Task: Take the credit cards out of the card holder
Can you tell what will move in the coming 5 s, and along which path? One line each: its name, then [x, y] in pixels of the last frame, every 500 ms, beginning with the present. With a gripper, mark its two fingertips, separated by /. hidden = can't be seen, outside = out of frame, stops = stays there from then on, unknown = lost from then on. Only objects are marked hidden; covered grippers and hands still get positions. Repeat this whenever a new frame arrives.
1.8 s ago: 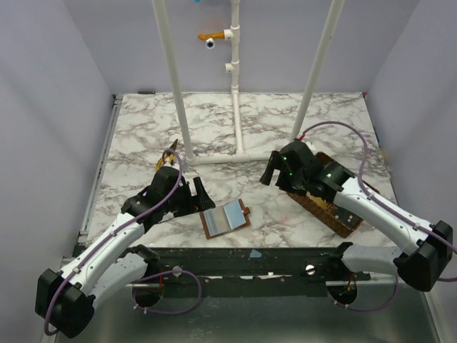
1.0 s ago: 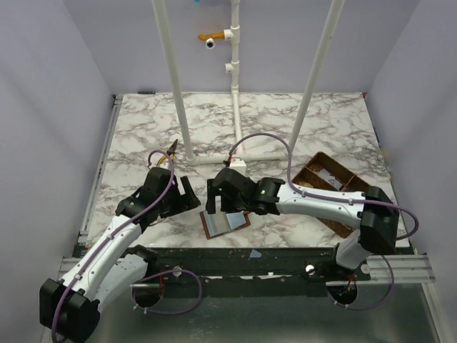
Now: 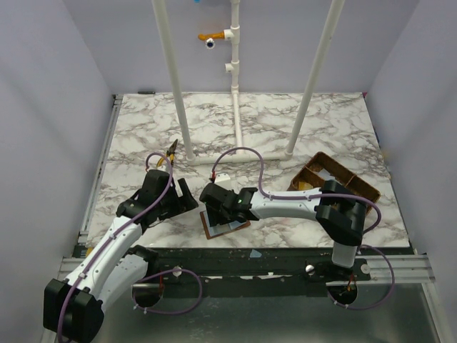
robot's left gripper: [178, 210]/[197, 203] [179, 210]/[198, 203] [183, 211]/[199, 205] [194, 211]/[197, 210] [207, 219]/[207, 219] [207, 222]/[207, 222] [212, 223]/[212, 223] [224, 222]/[224, 222] [235, 224]/[235, 224] [232, 217]/[232, 217] [211, 218]/[211, 218]
robot's right gripper: [211, 220]/[225, 217] [213, 221]/[224, 218] [219, 218]/[220, 218] [221, 220]/[221, 220] [222, 224]/[222, 224] [222, 224]/[222, 224] [223, 225]/[224, 225] [231, 209]/[241, 211] [247, 208]/[257, 211] [240, 211]/[250, 213] [227, 214]/[237, 215]

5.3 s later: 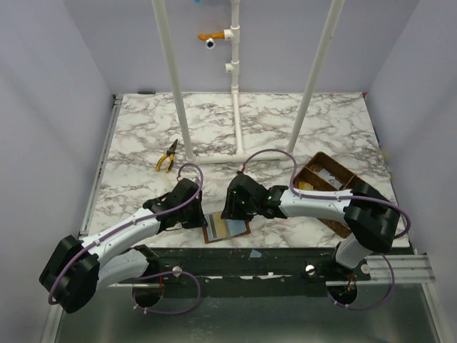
gold credit card with black stripe: [219, 227] [222, 226] [223, 226] [223, 226] [223, 226] [223, 226] [225, 227] [227, 226] stops
robot's right gripper: [222, 216]/[232, 217] [222, 218]/[230, 219] [227, 224]/[232, 225] [226, 223]/[229, 224] [227, 224]/[230, 225] [228, 225]/[230, 226] [230, 226]/[231, 226] [233, 225]/[233, 225] [237, 224]/[237, 224] stops

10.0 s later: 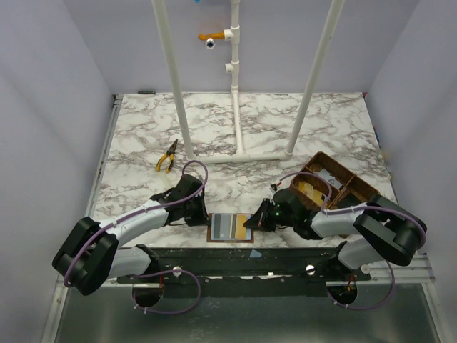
gold credit card with black stripe: [240, 227] [242, 227] [244, 226] [244, 221] [240, 209] [237, 204] [233, 202] [234, 199] [242, 195] [259, 184] [278, 167]
robot's left gripper: [210, 222]/[210, 222] [209, 222]/[209, 222] [206, 223]/[206, 223] [203, 209]/[216, 207] [211, 204]/[227, 202] [222, 202]/[231, 200] [230, 202]/[231, 201] [231, 201]/[231, 201] [238, 196]/[238, 196] [259, 182]/[259, 182] [277, 164]/[277, 164]
robot's right gripper: [246, 224]/[246, 224] [248, 224]/[248, 224] [250, 223]/[250, 223] [250, 219]/[250, 219] [246, 205]/[246, 205] [243, 201]/[243, 201] [240, 199]/[240, 199] [241, 184]/[252, 191] [269, 181]/[286, 193] [290, 182]/[309, 197] [319, 165]/[338, 184]

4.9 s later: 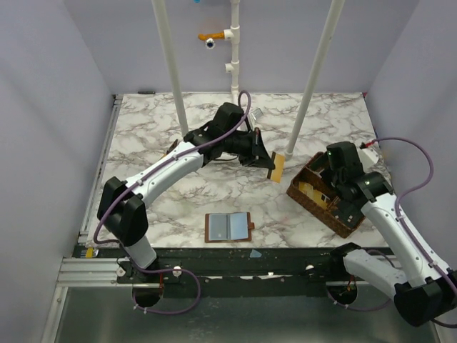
gold credit card with black stripe: [276, 167] [292, 166] [300, 173] [309, 178] [312, 186] [312, 194] stops
robot's left gripper: [274, 166]/[274, 166] [291, 164]/[291, 164] [298, 171]/[298, 171] [310, 177]/[310, 177] [311, 180]/[311, 180] [308, 184]/[316, 179] [297, 184]/[307, 178] [243, 192]/[253, 187] [213, 210]/[223, 207] [204, 219]/[214, 215] [193, 210]/[202, 205]
robot's right gripper: [316, 165]/[334, 184] [329, 167]/[348, 186] [327, 166]/[346, 185] [327, 159]/[347, 177] [326, 158]/[347, 176] [325, 158]/[346, 176] [323, 161]/[343, 177] [306, 167]/[326, 182] [262, 196]/[284, 203] [235, 215]/[258, 218] [219, 218]/[238, 218]

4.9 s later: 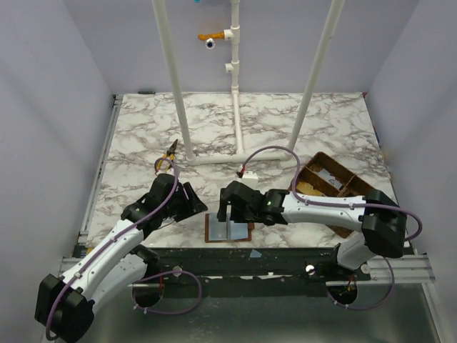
robot's left gripper: [196, 212]/[206, 207] [191, 210]/[200, 205] [192, 210]/[201, 206] [195, 210]/[202, 207] [201, 217]/[203, 215] [212, 223]/[212, 223] [221, 224]/[221, 224] [231, 224]/[231, 224] [236, 225]/[236, 225] [234, 220]/[234, 220] [217, 211]/[217, 210]
robot's right gripper: [219, 215]/[240, 216] [216, 222]/[231, 221] [218, 223]/[230, 222] [225, 223]/[228, 223] [227, 224]/[227, 224] [227, 224]/[228, 224] [228, 220]/[233, 219] [245, 212]/[251, 212] [250, 215]/[256, 216] [248, 215]/[254, 216] [244, 216]/[250, 216]

